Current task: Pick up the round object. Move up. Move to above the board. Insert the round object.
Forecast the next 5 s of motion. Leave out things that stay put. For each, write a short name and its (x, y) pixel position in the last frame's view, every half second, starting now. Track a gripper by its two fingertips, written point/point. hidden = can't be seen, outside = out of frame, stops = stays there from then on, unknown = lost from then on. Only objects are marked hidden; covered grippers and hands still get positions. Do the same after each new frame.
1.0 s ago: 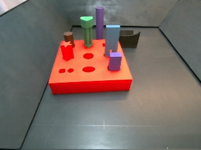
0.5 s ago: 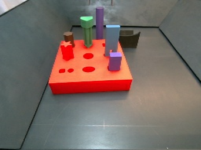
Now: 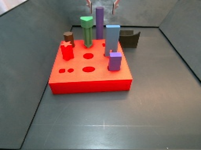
purple cylinder: (100, 26) (100, 26) (100, 26) (101, 25) (102, 22) (100, 12) (95, 3) (91, 0) hidden (90, 0) (95, 0)
gripper: (113, 15)/(93, 14) (110, 21)/(91, 21) (105, 22)/(97, 21) (107, 22)/(98, 22) (108, 19)/(99, 19) (107, 7)/(98, 7) outside outside outside outside outside

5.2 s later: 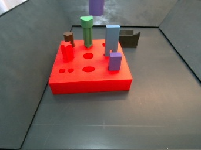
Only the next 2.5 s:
purple cylinder: (97, 0) (92, 3) (85, 19) (83, 28) (84, 31) (85, 34)
gripper: outside outside (93, 12)/(79, 12) (90, 24)/(77, 24) (93, 28)/(80, 29) (91, 29)/(79, 30)

